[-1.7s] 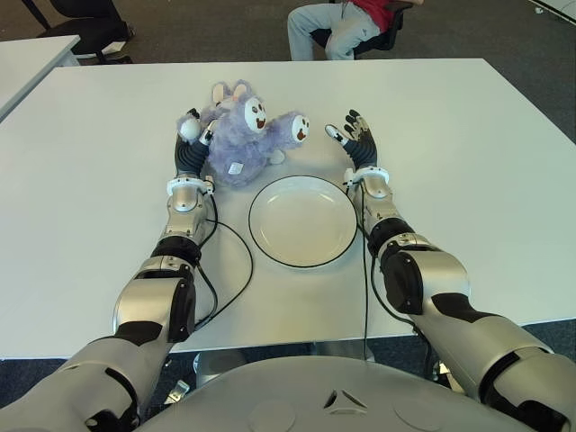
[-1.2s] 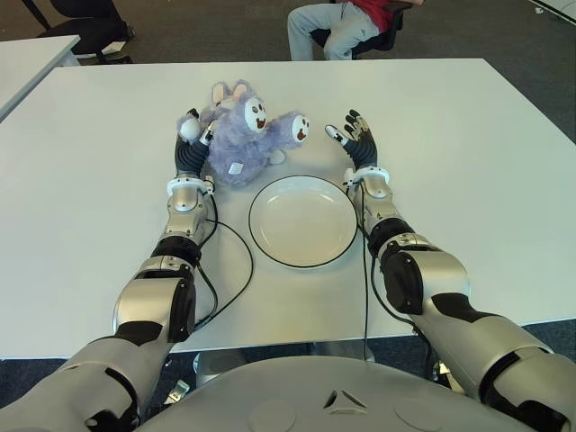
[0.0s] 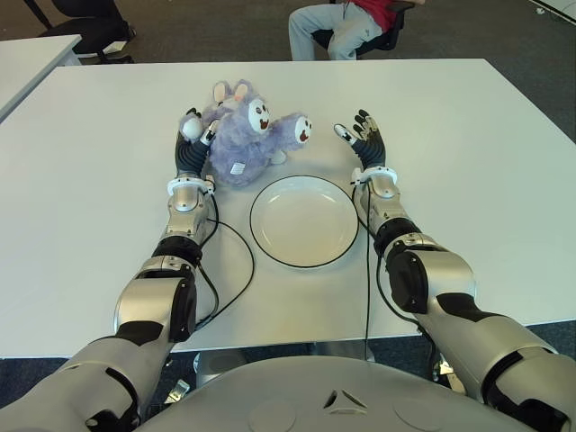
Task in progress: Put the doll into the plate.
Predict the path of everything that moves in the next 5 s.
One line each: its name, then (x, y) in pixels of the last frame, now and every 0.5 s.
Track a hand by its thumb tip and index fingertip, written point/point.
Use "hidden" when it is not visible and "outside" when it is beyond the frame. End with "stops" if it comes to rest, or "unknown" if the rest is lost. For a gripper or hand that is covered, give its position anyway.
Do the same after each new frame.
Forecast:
right robot hand: (337, 127)/(361, 111) (339, 126)/(364, 111) (344, 126)/(369, 111) (348, 126)/(373, 111) (352, 125)/(377, 111) (354, 125)/(379, 111) (357, 125)/(383, 111) stops

